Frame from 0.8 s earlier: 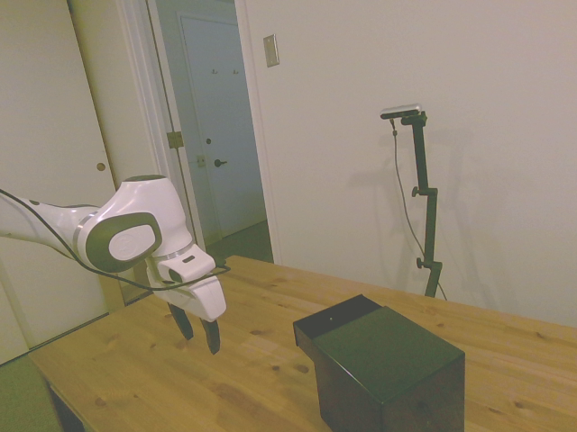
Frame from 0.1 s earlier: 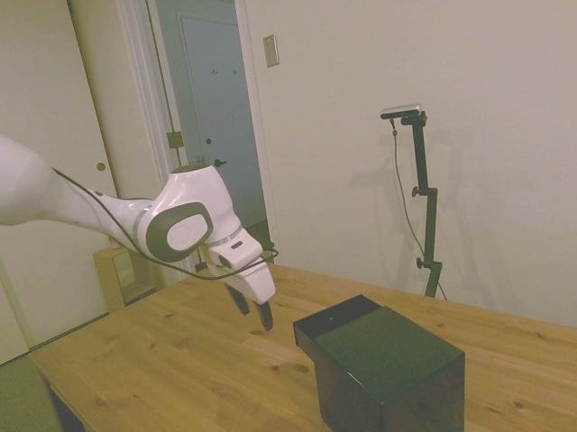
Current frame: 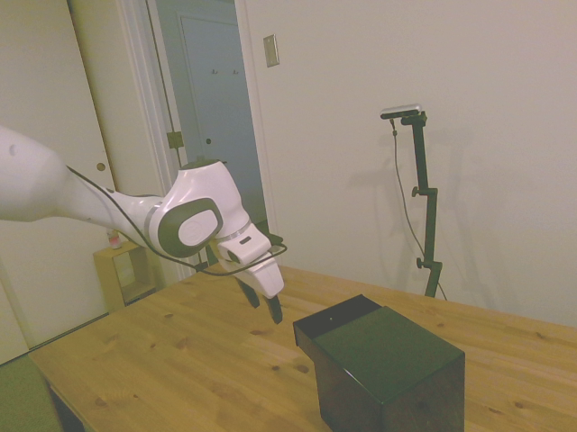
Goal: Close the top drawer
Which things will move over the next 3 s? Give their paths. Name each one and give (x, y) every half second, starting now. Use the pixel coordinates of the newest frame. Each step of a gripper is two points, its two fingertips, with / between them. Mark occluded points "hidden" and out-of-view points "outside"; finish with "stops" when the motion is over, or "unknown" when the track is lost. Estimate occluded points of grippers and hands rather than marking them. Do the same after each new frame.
black top drawer: (362, 342) (362, 342) (362, 342) (362, 342) (366, 345) (373, 351) (381, 358)
gripper: (276, 317)/(256, 303) (316, 303)/(300, 285) (320, 304)/(305, 286) (320, 307)/(310, 295) (320, 310)/(316, 305) (325, 316)/(325, 315) (335, 322)/(335, 322)

